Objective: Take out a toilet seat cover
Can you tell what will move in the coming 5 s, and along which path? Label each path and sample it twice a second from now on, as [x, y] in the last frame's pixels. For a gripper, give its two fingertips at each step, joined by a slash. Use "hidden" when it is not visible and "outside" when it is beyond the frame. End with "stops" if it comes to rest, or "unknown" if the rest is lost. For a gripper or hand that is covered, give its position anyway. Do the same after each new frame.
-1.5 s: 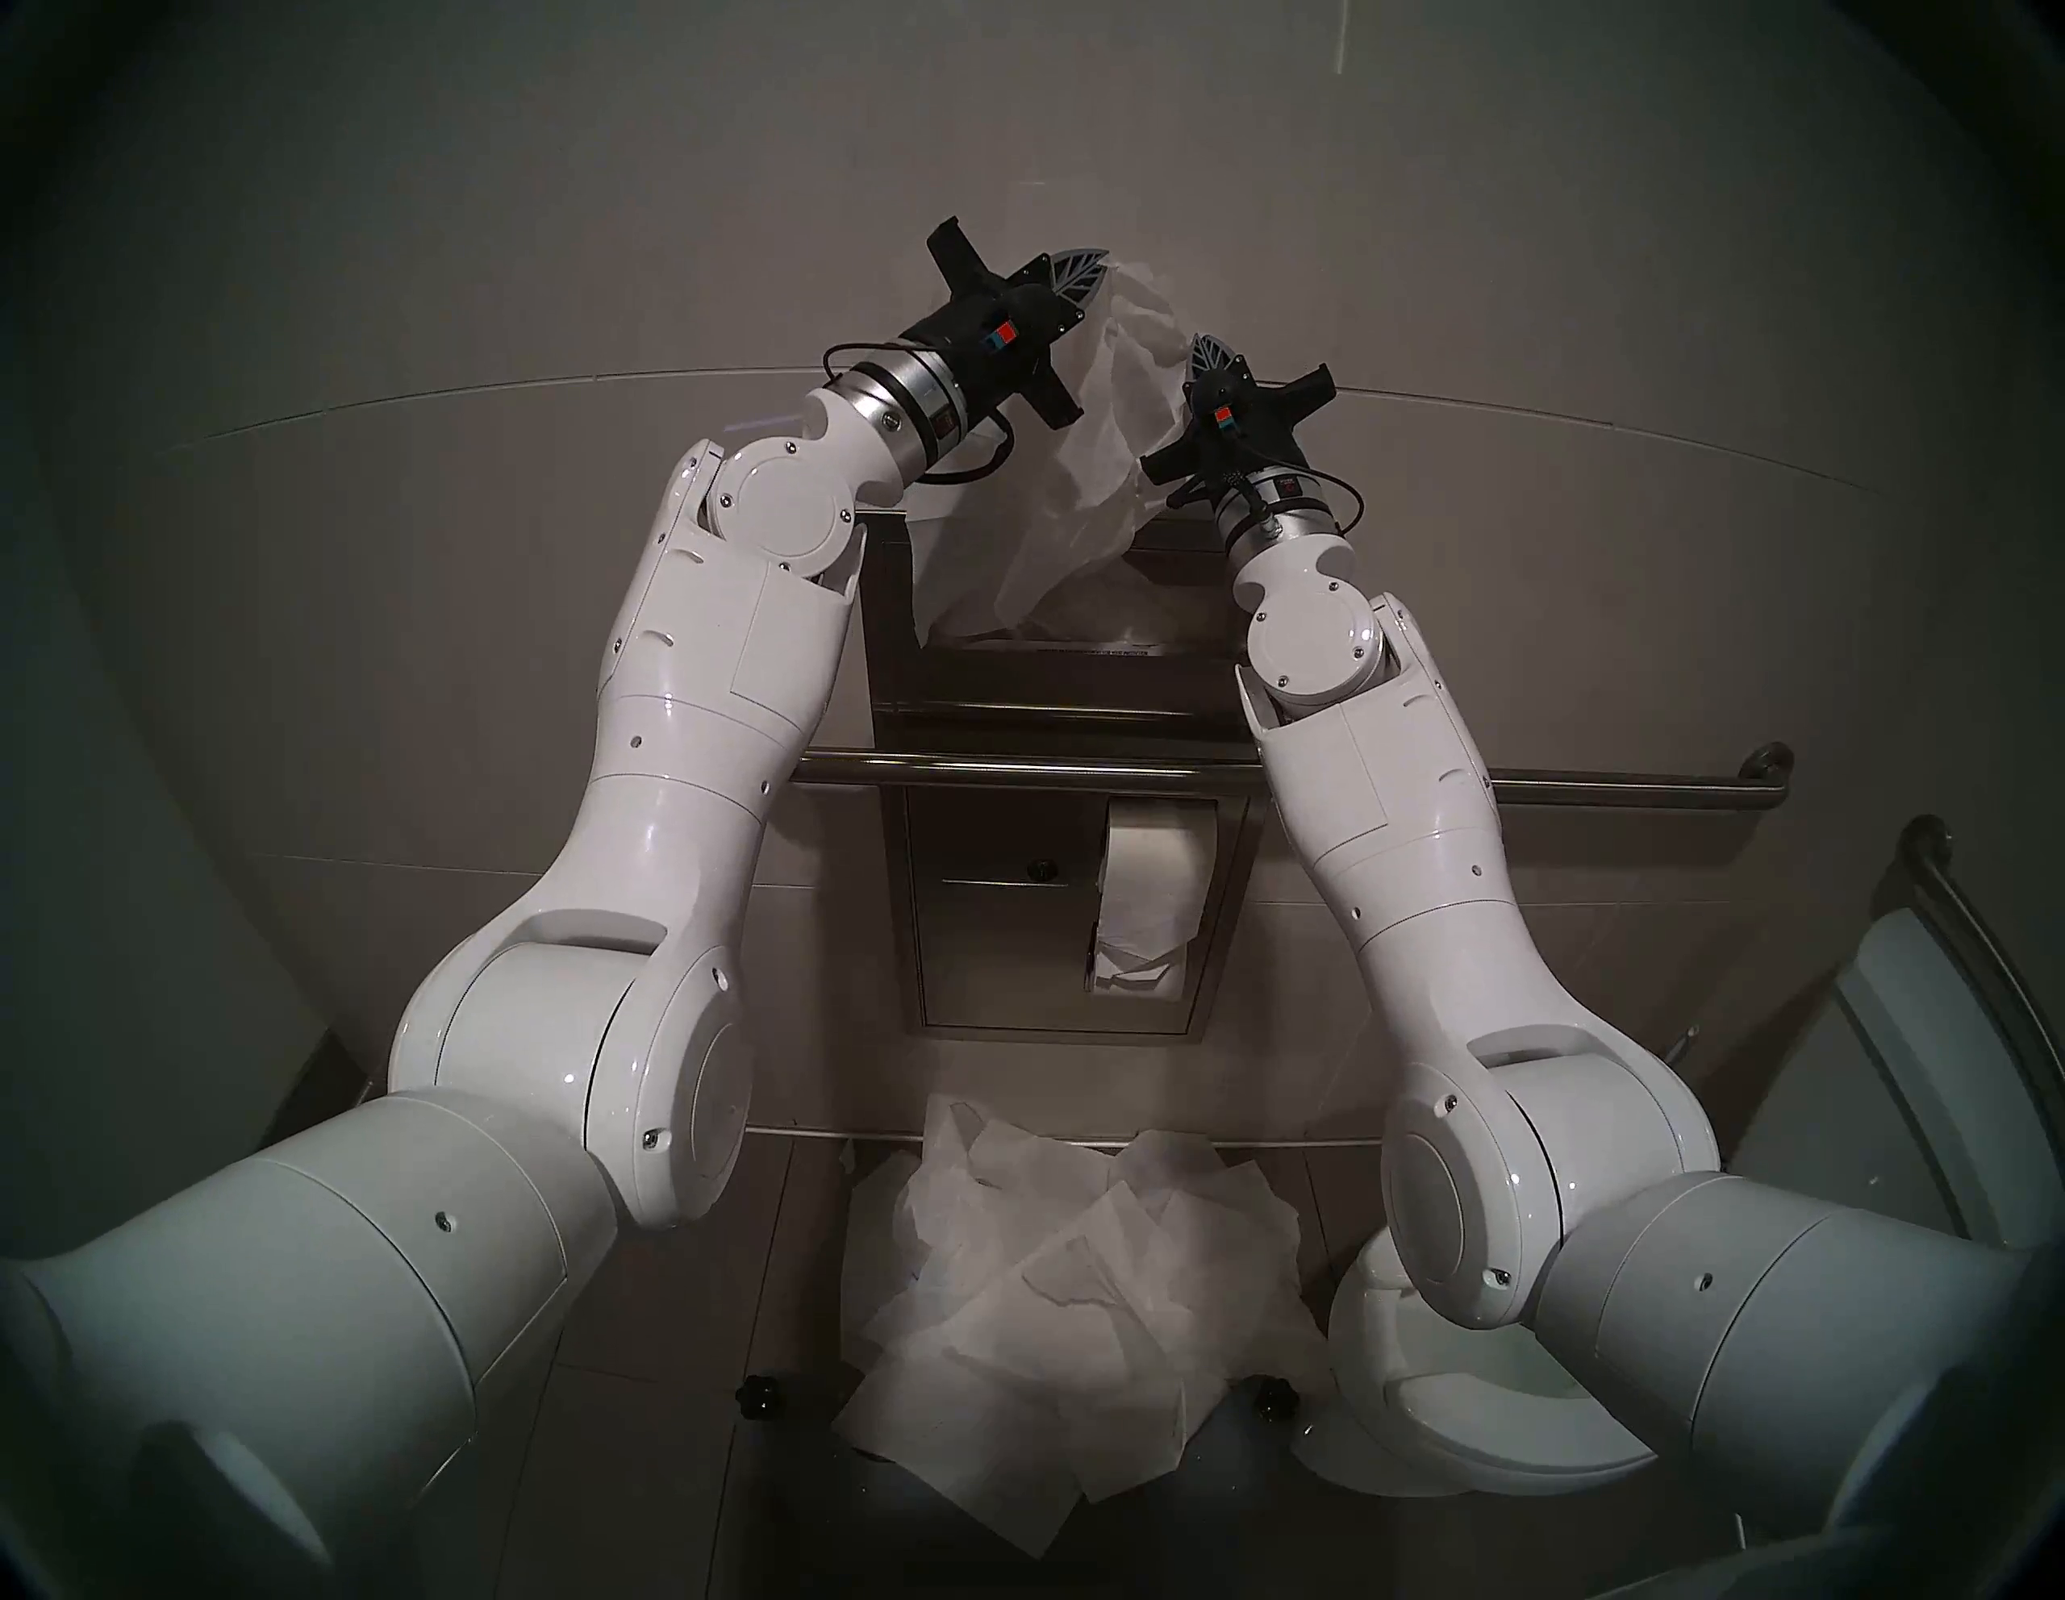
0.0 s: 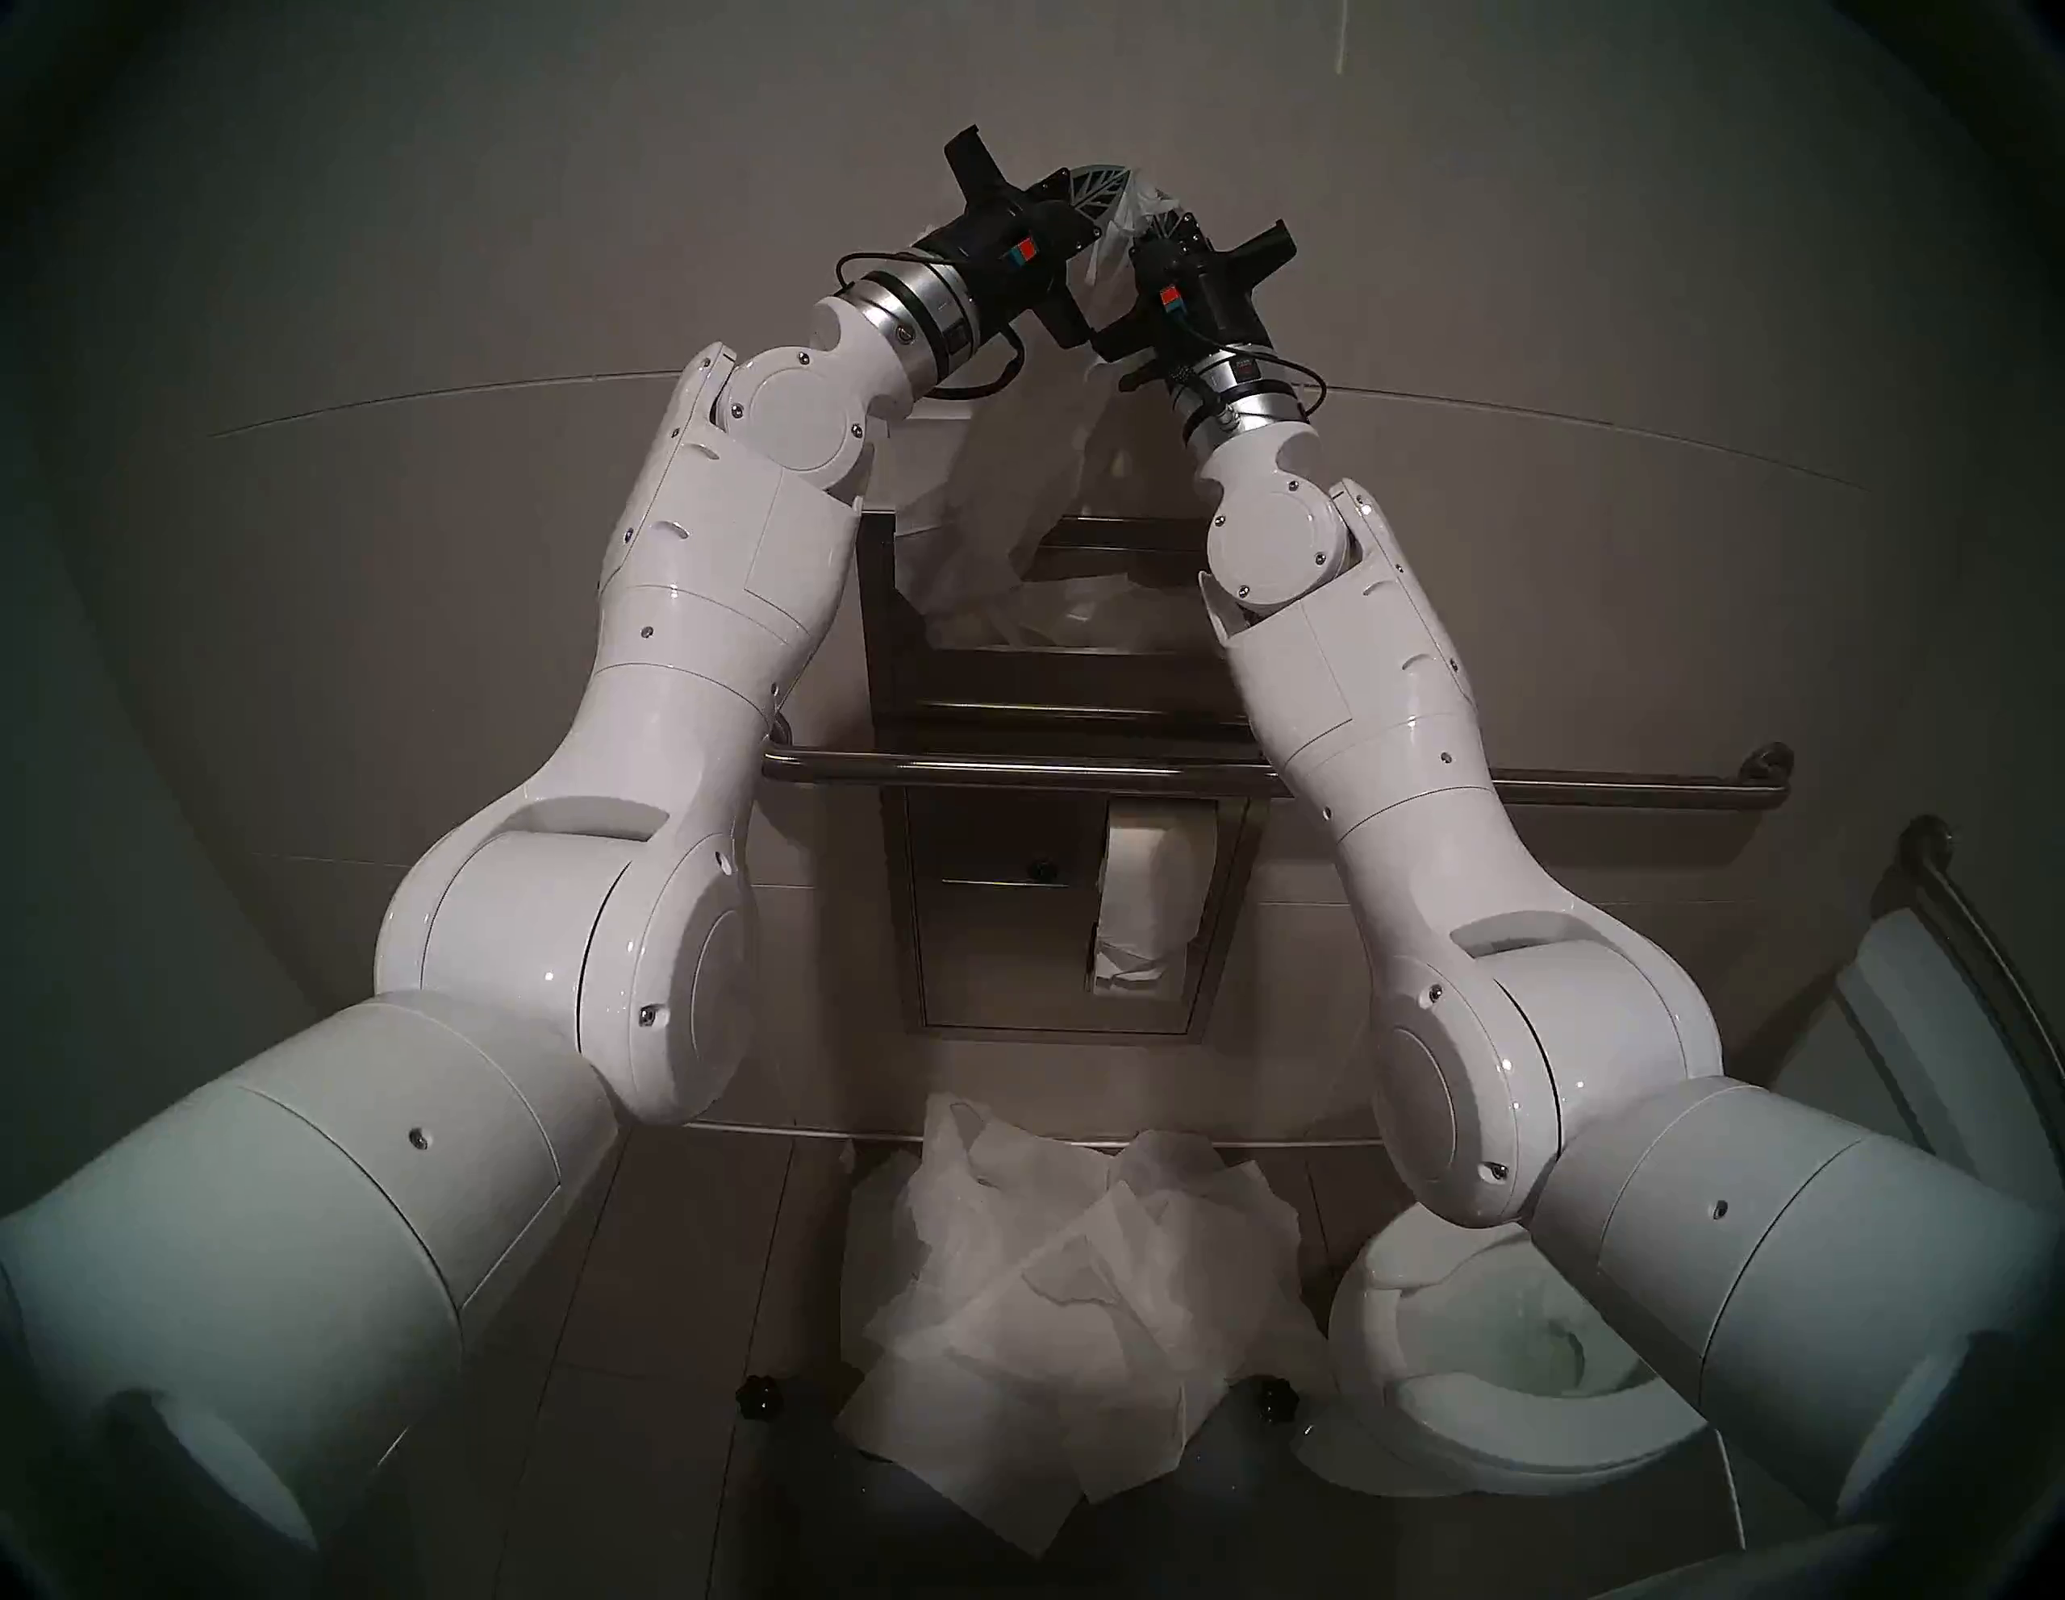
white paper toilet seat cover: [1032, 413] [1040, 391] [1047, 365] [1049, 341] [1050, 329] [1051, 318] [1062, 389] [1080, 515] [1092, 624] [1080, 660] [1080, 686]
robot's left gripper: [1089, 183]/[1091, 187] [1090, 138]/[1093, 142] [1099, 67]/[1101, 71] outside outside outside [1135, 92]/[1137, 97] [1075, 306]/[1077, 310] [1033, 415]/[1035, 419] [1033, 481]/[1035, 484] [1040, 514]/[1043, 517]
robot's right gripper: [1166, 219]/[1164, 221] [1185, 187]/[1182, 189] [1192, 131]/[1189, 132] [1194, 93]/[1192, 95] [1188, 70]/[1186, 72] [1219, 67]/[1216, 68] [1281, 193]/[1278, 194] [1317, 369]/[1315, 370] [1242, 496]/[1240, 497] [1204, 535]/[1202, 536] [1189, 546]/[1187, 547]

